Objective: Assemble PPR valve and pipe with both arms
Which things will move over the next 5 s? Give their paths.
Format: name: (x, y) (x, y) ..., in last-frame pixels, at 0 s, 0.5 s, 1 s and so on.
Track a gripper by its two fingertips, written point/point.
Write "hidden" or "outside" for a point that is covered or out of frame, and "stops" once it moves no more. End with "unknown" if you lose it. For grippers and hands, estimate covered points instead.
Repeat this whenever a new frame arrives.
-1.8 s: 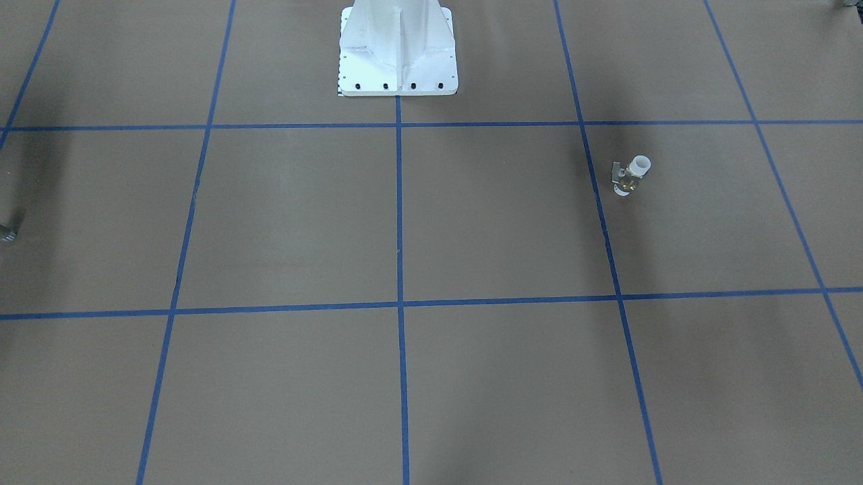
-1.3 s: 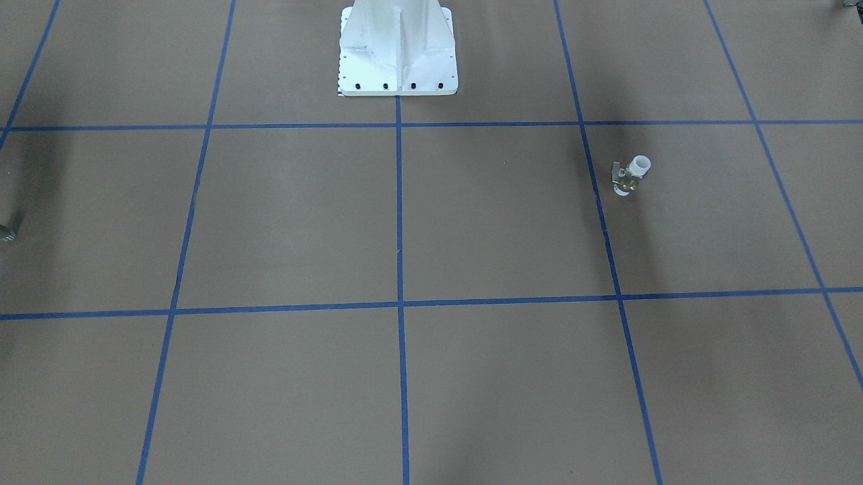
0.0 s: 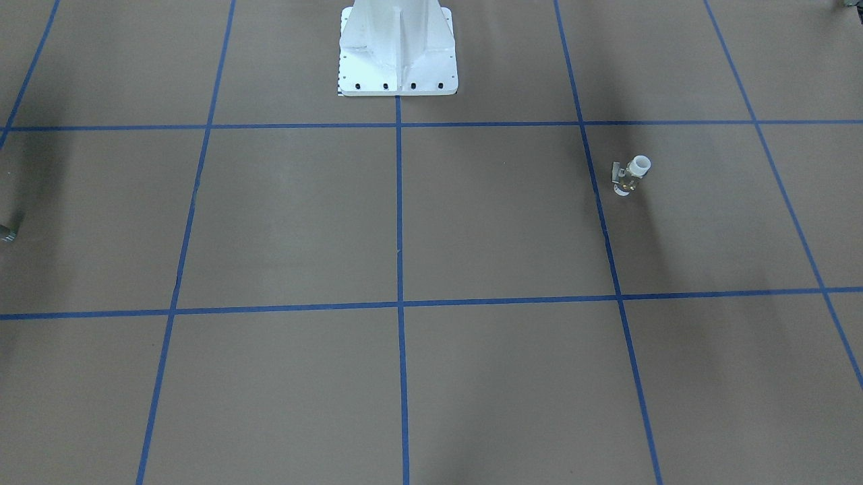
white and brass PPR valve: (630, 175) (630, 175) (630, 175) (630, 175) (630, 175) (630, 175) (630, 175) (621, 174) (588, 170) (555, 166) (510, 170)
robot's left gripper: outside outside outside/(860, 160) (811, 174)/(767, 174) (702, 176)/(660, 180) (660, 163)/(619, 167) (654, 160)/(617, 164) (653, 161)/(621, 165) (648, 164)/(628, 166) (632, 152)/(615, 155) (523, 148)/(504, 152)

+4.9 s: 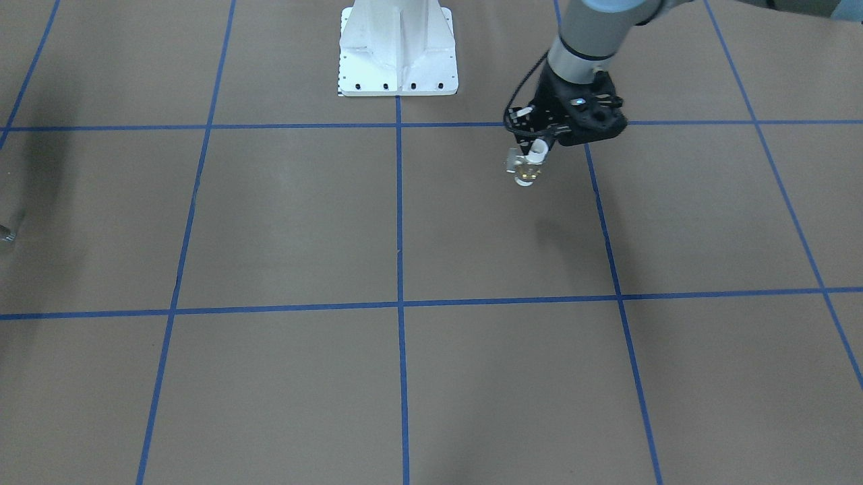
white and brass PPR valve: (529, 163) (424, 201) (406, 222) (400, 240) (397, 252) stops
robot's left gripper: (546, 148)/(527, 152) (438, 181)/(418, 185) (404, 229)/(384, 233) (407, 237)/(388, 241) (406, 244)/(387, 247) (407, 245)/(388, 249) (409, 245)/(390, 249) (409, 244)/(390, 248) (410, 243)/(390, 247) (412, 239)/(382, 244) (444, 219)/(412, 224)

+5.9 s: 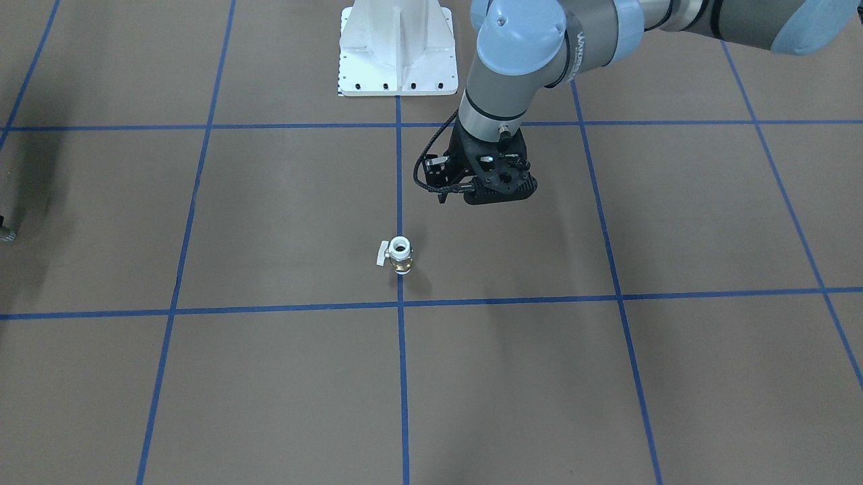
small chrome pipe fitting: (5, 233) (5, 233) (6, 234) (8, 236) (56, 261) (131, 278) (270, 262) (350, 246) (397, 237) stops
robot's left gripper: (476, 195)/(443, 198) (477, 194)/(444, 198) (480, 194)/(447, 197) (482, 194)/(450, 197) (497, 188)/(464, 191) (557, 185)/(525, 185) (624, 199)/(590, 198) (671, 202)/(634, 198) (689, 201)/(651, 197) stops
robot's right gripper: (1, 223)/outside (13, 221)/outside (7, 224)/outside (5, 226)/outside (23, 245)/(8, 246) (134, 279)/(120, 278) (284, 256)/(269, 252) (394, 238)/(379, 233) (410, 233)/(395, 229) stops

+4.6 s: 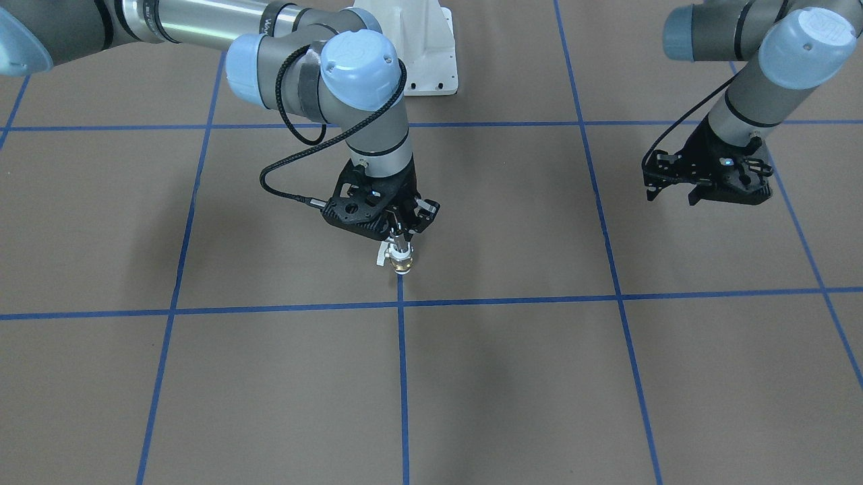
robot's right gripper: (408, 237)/(393, 232) (407, 237)/(392, 232) (405, 237)/(390, 232) (406, 236)/(391, 231) (406, 237)/(391, 232) (405, 238)/(390, 233) (405, 239)/(390, 234) (407, 239)/(389, 233) (408, 241)/(386, 233) (419, 240)/(390, 230) (391, 222)/(343, 208)

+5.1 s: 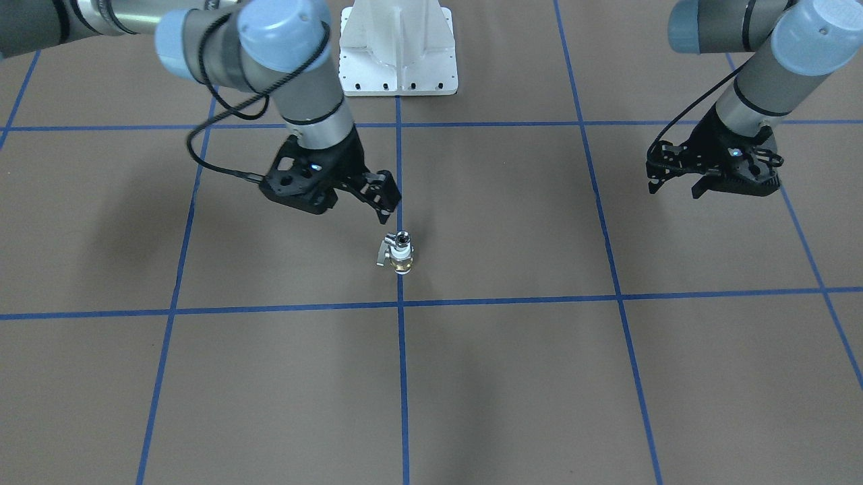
robot's left gripper: (694, 194)/(654, 189) (734, 191)/(693, 185) (830, 176)/(786, 167) outside/(856, 160) outside stops
robot's right gripper: (379, 220)/(331, 206) (235, 208)/(185, 199) (60, 214)/(5, 212) outside outside outside outside outside stops

